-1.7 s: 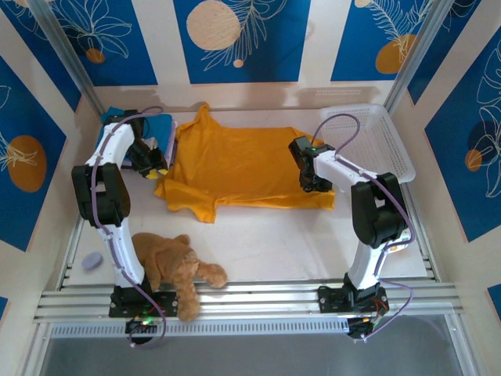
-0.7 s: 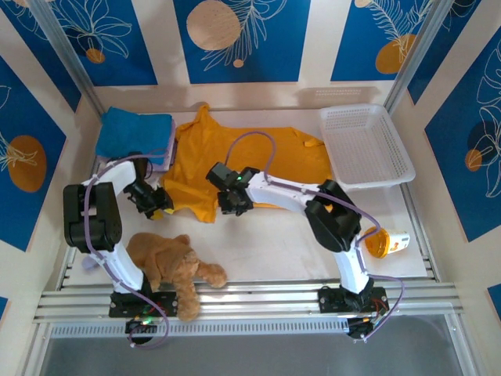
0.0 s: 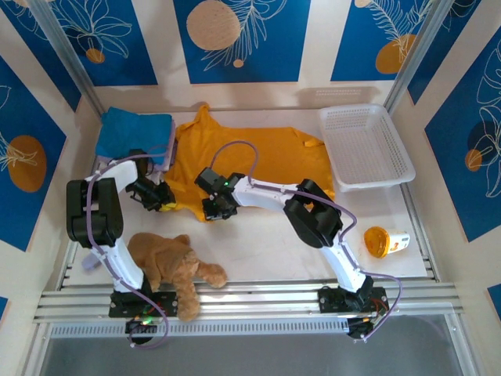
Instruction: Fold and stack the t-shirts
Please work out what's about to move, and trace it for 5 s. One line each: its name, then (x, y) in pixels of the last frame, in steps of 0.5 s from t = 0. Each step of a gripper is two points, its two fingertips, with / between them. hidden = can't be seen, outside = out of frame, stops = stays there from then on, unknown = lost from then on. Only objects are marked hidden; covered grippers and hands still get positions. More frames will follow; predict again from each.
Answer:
robot's left gripper: (171, 208)/(175, 206) (174, 206)/(174, 206) (173, 184)/(173, 184) (177, 169)/(178, 169) (182, 157)/(186, 152) (180, 171)/(188, 163) (183, 181)/(192, 172) (190, 165)/(199, 155) (195, 145)/(202, 135) (184, 178)/(195, 170) (183, 191)/(195, 184)
robot's right gripper: (210, 217)/(217, 216) (212, 217)/(213, 217) (216, 201)/(216, 201) (216, 177)/(217, 177) (222, 167)/(227, 168) (229, 172)/(236, 174) (236, 174)/(243, 176) (242, 172)/(249, 174) (244, 175)/(250, 178) (254, 196)/(261, 198) (260, 202)/(266, 204)

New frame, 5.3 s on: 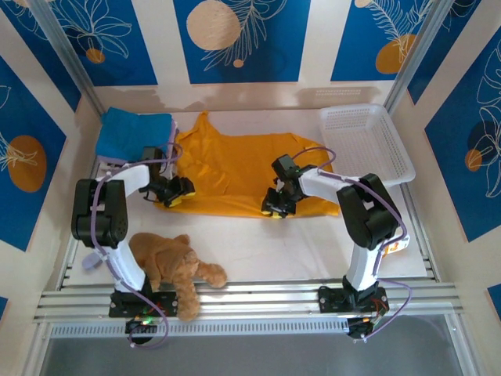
orange t-shirt: (245, 172) (246, 181) stops
robot's left gripper: (182, 202)/(194, 195) (177, 212)/(190, 204) (172, 156)/(185, 152) (192, 136)/(202, 136) (190, 144)/(198, 144) (185, 139)/(195, 139) (185, 139)/(195, 139) (190, 145)/(194, 145) (194, 143)/(194, 143) (193, 135)/(193, 135) (194, 136)/(194, 136)
robot's right gripper: (265, 212)/(271, 215) (265, 223)/(272, 225) (273, 191)/(281, 193) (283, 168)/(290, 170) (284, 163)/(291, 165) (285, 162)/(292, 164) (283, 155)/(290, 158) (284, 152)/(291, 155) (293, 147)/(300, 149) (298, 151)/(305, 150) (301, 156)/(308, 155)

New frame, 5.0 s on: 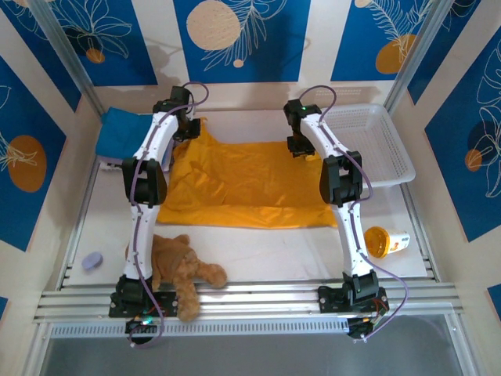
orange t-shirt: (246, 181) (246, 181) (246, 183) (246, 186) (246, 191) (246, 196) stops
robot's left gripper: (194, 136)/(194, 136) (194, 137)/(194, 137) (192, 132)/(192, 132) (193, 139)/(193, 139) (187, 150)/(187, 150) (185, 165)/(185, 165) (186, 180)/(186, 180) (180, 186)/(184, 186) (179, 166)/(189, 166) (190, 164)/(201, 166) (192, 170)/(196, 171)
robot's right gripper: (300, 156)/(307, 155) (306, 156)/(310, 155) (312, 158)/(313, 158) (320, 161)/(320, 161) (324, 178)/(325, 177) (331, 186)/(332, 186) (332, 196)/(332, 196) (325, 202)/(332, 198) (275, 182)/(283, 182) (261, 178)/(269, 179) (265, 182)/(272, 183)

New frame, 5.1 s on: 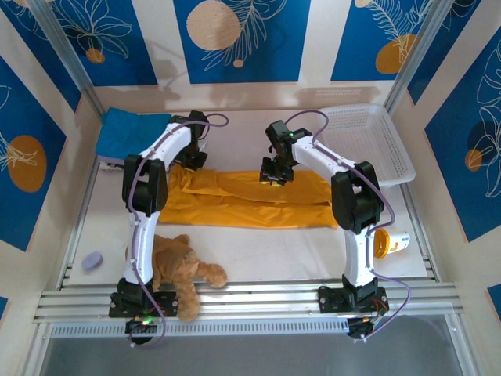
robot's left gripper: (193, 170)/(193, 170) (182, 158)/(182, 158) (178, 189)/(179, 189) (173, 220)/(180, 221) (163, 199)/(175, 194) (163, 184)/(172, 176) (159, 183)/(167, 175) (158, 183)/(166, 175) (160, 187)/(168, 179) (168, 177)/(176, 170) (177, 176)/(184, 172)
robot's right gripper: (265, 182)/(272, 183) (262, 189)/(269, 191) (246, 187)/(252, 189) (230, 180)/(237, 183) (217, 180)/(224, 184) (191, 184)/(200, 184) (192, 191)/(202, 189) (198, 194)/(199, 194) (207, 203)/(208, 202) (212, 211)/(218, 209) (229, 190)/(235, 190)

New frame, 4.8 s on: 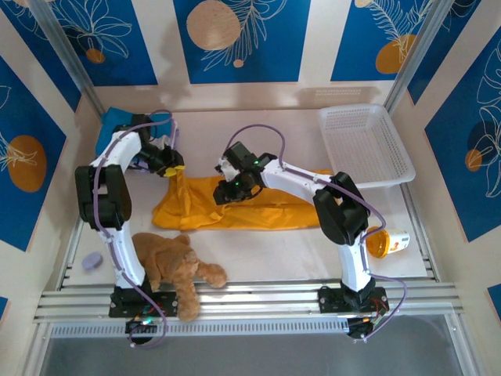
robot's left gripper: (177, 173)/(184, 168) (175, 175)/(179, 173) (179, 173)/(179, 173) (177, 177)/(182, 175) (180, 176)/(180, 176) (167, 167)/(168, 167) (167, 161)/(168, 160) (163, 168)/(171, 167) (174, 201)/(182, 199) (184, 205)/(187, 204) (184, 208)/(184, 208)
robot's right gripper: (217, 202)/(224, 201) (239, 189)/(245, 190) (246, 189)/(252, 191) (247, 190)/(253, 192) (249, 189)/(255, 192) (255, 192)/(261, 194) (257, 191)/(263, 194) (241, 183)/(248, 185) (213, 194)/(220, 195) (210, 196)/(216, 198) (209, 187)/(215, 189)

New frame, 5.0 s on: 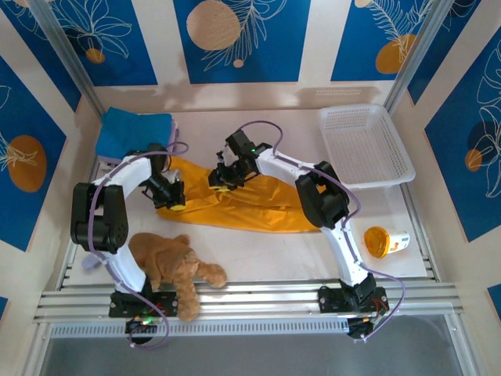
orange t-shirt: (249, 199) (249, 199) (249, 200) (249, 200) (250, 201) (258, 194) (258, 188) stops
robot's left gripper: (184, 208)/(184, 208) (181, 217)/(182, 216) (173, 210)/(180, 208) (176, 190)/(183, 188) (197, 197)/(205, 196) (210, 182)/(217, 180) (212, 167)/(218, 165) (212, 164)/(218, 162) (219, 158)/(225, 154) (213, 161)/(220, 158) (212, 174)/(219, 170)
robot's right gripper: (209, 188)/(215, 189) (202, 196)/(208, 198) (210, 212)/(217, 213) (230, 202)/(236, 204) (262, 192)/(269, 195) (275, 192)/(282, 195) (286, 194)/(293, 197) (289, 207)/(296, 210) (277, 220)/(285, 224) (287, 224)/(295, 228) (300, 240)/(307, 245)

